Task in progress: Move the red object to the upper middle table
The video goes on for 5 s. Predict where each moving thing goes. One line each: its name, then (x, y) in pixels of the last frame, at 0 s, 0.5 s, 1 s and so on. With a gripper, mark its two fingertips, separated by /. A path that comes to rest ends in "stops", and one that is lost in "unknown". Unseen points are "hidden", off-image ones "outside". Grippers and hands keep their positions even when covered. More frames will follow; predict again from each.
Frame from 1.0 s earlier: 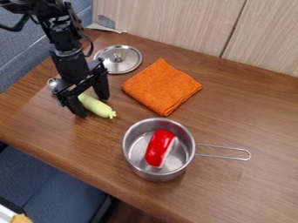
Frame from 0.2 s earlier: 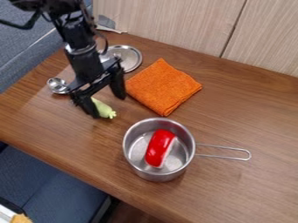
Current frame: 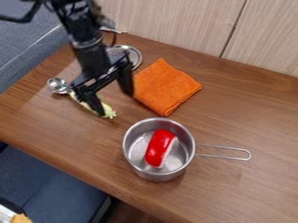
red and white toy sushi: (160, 149) (160, 149) (160, 149) (155, 149) (152, 139) (150, 112) (180, 64) (189, 51) (197, 59) (206, 66) (206, 68)
black robot gripper: (102, 115)/(130, 95) (127, 127)/(163, 110) (136, 152)/(177, 148) (139, 161)/(171, 158) (138, 151)/(167, 148) (136, 122)/(165, 119) (167, 76)/(194, 70) (177, 62)/(200, 56) (185, 69)/(209, 64) (192, 77)/(218, 72) (192, 80)/(219, 74)

